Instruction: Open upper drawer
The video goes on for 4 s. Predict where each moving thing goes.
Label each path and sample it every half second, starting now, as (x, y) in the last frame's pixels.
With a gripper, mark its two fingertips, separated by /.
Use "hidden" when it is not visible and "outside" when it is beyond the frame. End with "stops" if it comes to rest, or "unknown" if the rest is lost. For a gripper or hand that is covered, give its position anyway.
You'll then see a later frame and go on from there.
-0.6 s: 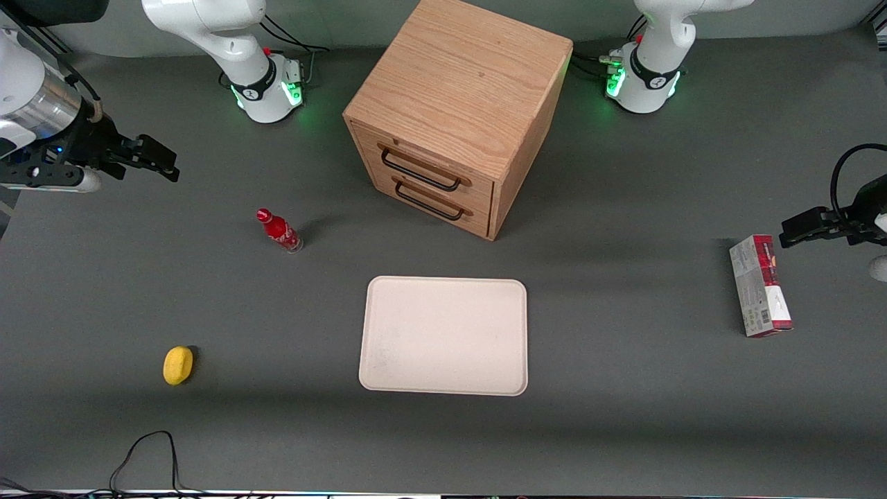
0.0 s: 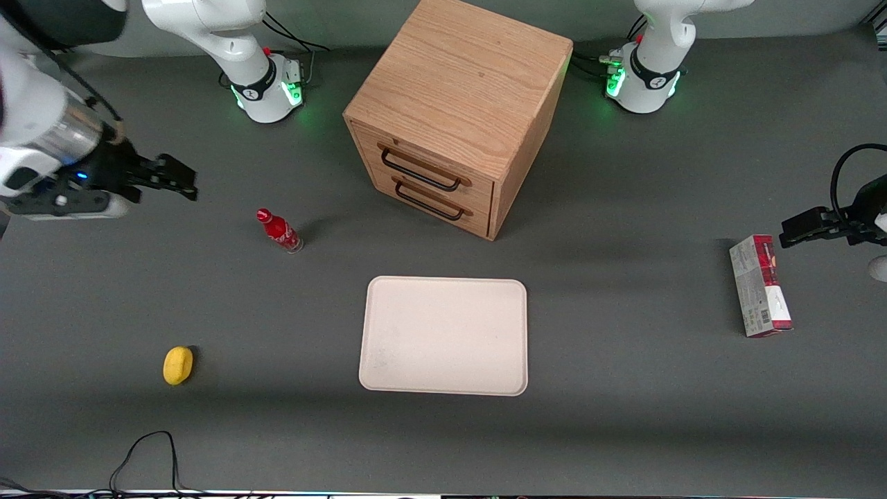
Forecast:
wooden upper drawer with black handle: (449, 116) (449, 116) (449, 116) (449, 116) (447, 120) (434, 144) (404, 197) (396, 211) (391, 220)
left gripper: (195, 197)/(194, 183) (284, 178)/(281, 164) (373, 159)/(368, 145) (428, 155)/(422, 142) (423, 175)/(420, 164) (403, 203)/(400, 192) (348, 260)/(345, 248) (303, 268)/(298, 251) (272, 273)/(265, 254)

